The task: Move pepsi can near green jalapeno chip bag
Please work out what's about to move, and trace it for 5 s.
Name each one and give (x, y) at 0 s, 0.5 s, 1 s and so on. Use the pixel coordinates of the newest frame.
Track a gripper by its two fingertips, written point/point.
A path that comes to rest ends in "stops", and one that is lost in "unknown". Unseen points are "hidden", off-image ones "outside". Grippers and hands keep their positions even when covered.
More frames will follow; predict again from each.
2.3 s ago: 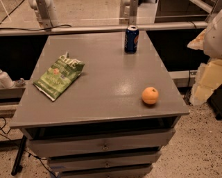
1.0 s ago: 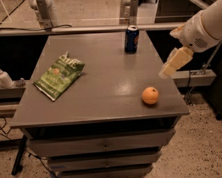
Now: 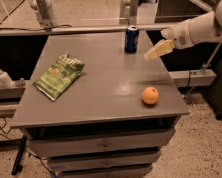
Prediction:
blue pepsi can: (131, 39) (131, 39) (131, 39) (131, 39) (131, 39) (131, 39) (129, 40) (129, 40) (127, 38) (123, 35) (120, 37)
robot gripper: (146, 57)/(161, 32) (144, 58)/(160, 33) (137, 58)/(153, 33) (130, 51)/(147, 31) (124, 46)/(140, 29) (119, 43)/(133, 29) (120, 41)/(127, 33) (121, 41)/(127, 34) (119, 38)/(124, 32) (114, 36)/(120, 29) (111, 38)/(117, 31)

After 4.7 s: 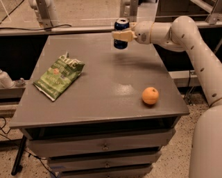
blue pepsi can: (121, 34) (117, 39) (112, 44) (104, 49) (91, 59) (84, 63) (81, 65) stops
green jalapeno chip bag: (59, 77) (59, 77) (59, 77) (59, 77) (58, 76) (55, 77) (54, 77) stops
robot gripper: (113, 35)/(118, 28) (109, 41)/(115, 33) (104, 46)/(109, 38) (96, 52)/(101, 43) (83, 62)/(87, 51) (76, 67)/(80, 56) (73, 69)/(77, 58) (73, 69)/(77, 58) (75, 74)/(80, 56) (82, 74)/(88, 48) (96, 59)/(104, 32)

